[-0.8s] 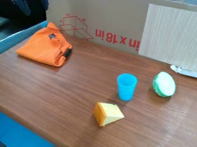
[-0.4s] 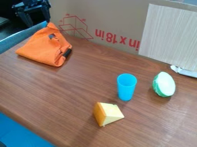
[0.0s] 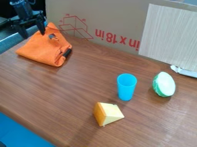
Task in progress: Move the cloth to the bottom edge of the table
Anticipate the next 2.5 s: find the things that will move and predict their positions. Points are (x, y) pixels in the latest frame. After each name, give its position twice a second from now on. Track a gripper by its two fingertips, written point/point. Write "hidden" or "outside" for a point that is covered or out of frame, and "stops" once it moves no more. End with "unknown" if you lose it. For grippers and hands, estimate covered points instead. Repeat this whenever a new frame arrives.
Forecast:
orange cloth: (46, 47) (46, 47) (46, 47) (46, 50) (44, 61) (42, 67)
black robot gripper: (26, 39)/(43, 35) (26, 48)/(43, 45) (30, 50)/(47, 47) (31, 55)/(48, 54) (27, 66)/(46, 65) (22, 73)/(42, 71)

